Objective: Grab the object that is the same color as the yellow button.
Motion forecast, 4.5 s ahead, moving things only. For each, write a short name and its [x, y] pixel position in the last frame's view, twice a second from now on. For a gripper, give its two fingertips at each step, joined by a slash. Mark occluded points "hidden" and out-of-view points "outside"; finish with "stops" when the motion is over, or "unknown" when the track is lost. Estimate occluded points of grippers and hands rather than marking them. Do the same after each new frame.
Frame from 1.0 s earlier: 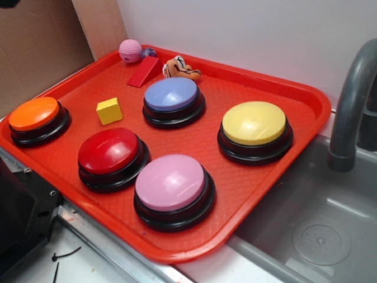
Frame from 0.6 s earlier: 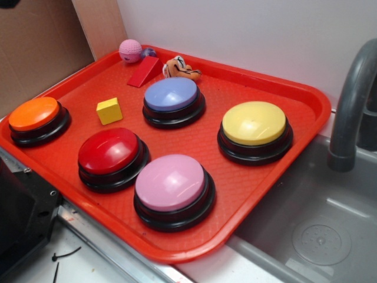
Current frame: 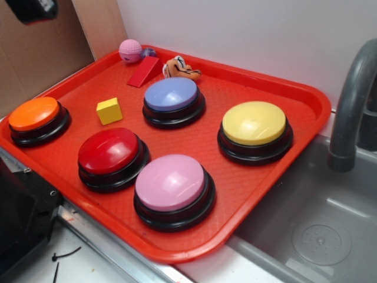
yellow wedge block: [109, 111] [109, 111] [109, 111] [109, 111] [109, 112] [109, 112] [96, 83] [82, 44] hidden [106, 108]
robot's right gripper: outside/[45, 18] [44, 63]/[92, 46] [75, 91]/[113, 67] [89, 114]/[124, 91] [95, 126]/[128, 104] [100, 124]/[126, 107] [89, 97]/[119, 84] [74, 42]/[107, 37] outside outside

